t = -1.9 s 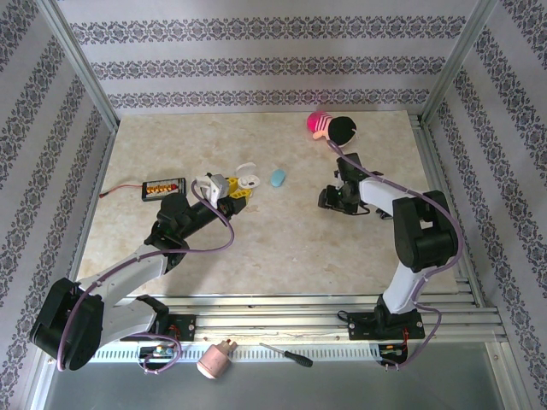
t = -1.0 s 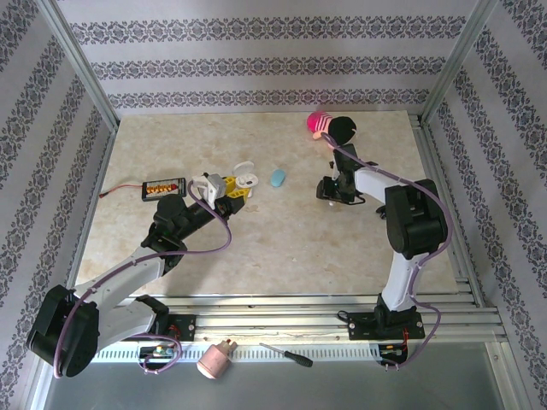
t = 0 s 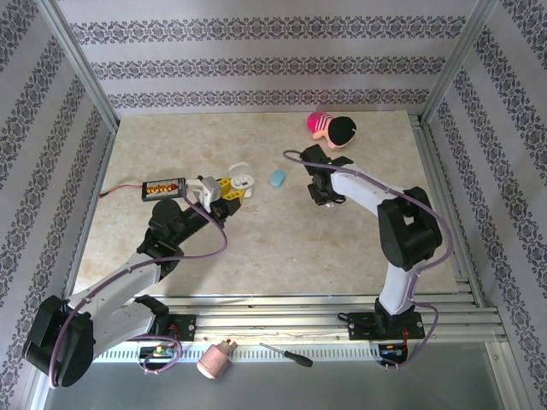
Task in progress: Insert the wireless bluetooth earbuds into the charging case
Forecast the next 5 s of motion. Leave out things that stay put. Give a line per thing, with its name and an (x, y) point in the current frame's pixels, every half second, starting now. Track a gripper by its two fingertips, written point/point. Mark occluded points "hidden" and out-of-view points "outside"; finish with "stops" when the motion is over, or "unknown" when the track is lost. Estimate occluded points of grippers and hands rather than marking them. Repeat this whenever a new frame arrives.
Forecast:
white charging case: (241, 177) (240, 177) (238, 178) (238, 179) (241, 181) (243, 183) (248, 184) (253, 189) stops
white earbud: (330, 204) hidden hidden hidden hidden hidden hidden (261, 194) stops
robot's left gripper: (235, 183)/(242, 189) (232, 184)/(238, 190) (232, 184)/(238, 190) (232, 184)/(238, 190) (232, 184)/(239, 190) (237, 188)/(243, 195) (243, 190)/(248, 196) (248, 194)/(253, 201) stops
robot's right gripper: (325, 197)/(335, 193) (327, 202)/(332, 198) (327, 205)/(332, 201) (328, 205)/(333, 201) (327, 203)/(329, 201) (299, 194)/(303, 193) (270, 186)/(273, 185) (260, 186)/(263, 185) stops

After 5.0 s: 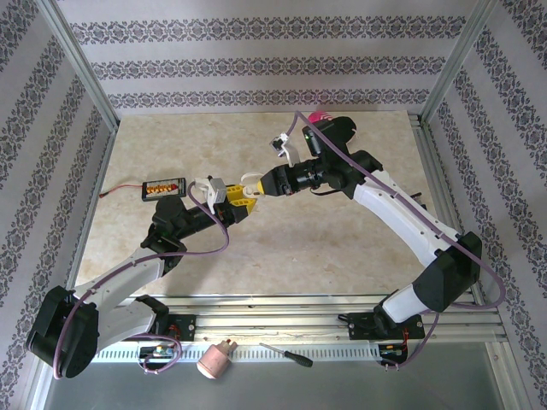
white charging case: (253, 186) (253, 186) (251, 184) (252, 182) (253, 180) (259, 175) (266, 170) (274, 180) (283, 200) (288, 209) (290, 210)
robot's left gripper: (248, 191)/(253, 198) (248, 191)/(253, 198) (247, 189)/(251, 196) (246, 189)/(251, 196) (246, 182)/(251, 189) (247, 174)/(252, 181) (241, 171)/(255, 190) (234, 190)/(252, 214) (246, 205)/(261, 228) (239, 196)/(258, 218) (181, 181)/(212, 191)
robot's right gripper: (258, 188)/(264, 186) (258, 169)/(274, 167) (250, 166)/(267, 166) (257, 170)/(273, 170) (262, 167)/(267, 181) (257, 169)/(257, 176) (260, 169)/(260, 174) (287, 175)/(290, 180) (288, 196)/(293, 201) (290, 199)/(301, 208) (322, 173)/(347, 178)

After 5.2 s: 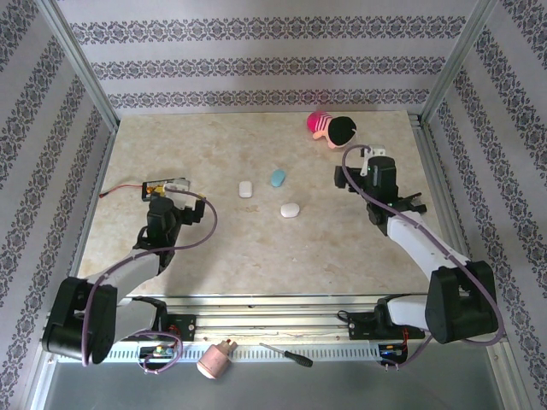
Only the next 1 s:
robot's right gripper: (342, 168)/(373, 169) (358, 188)/(386, 189) (356, 184)/(384, 185)

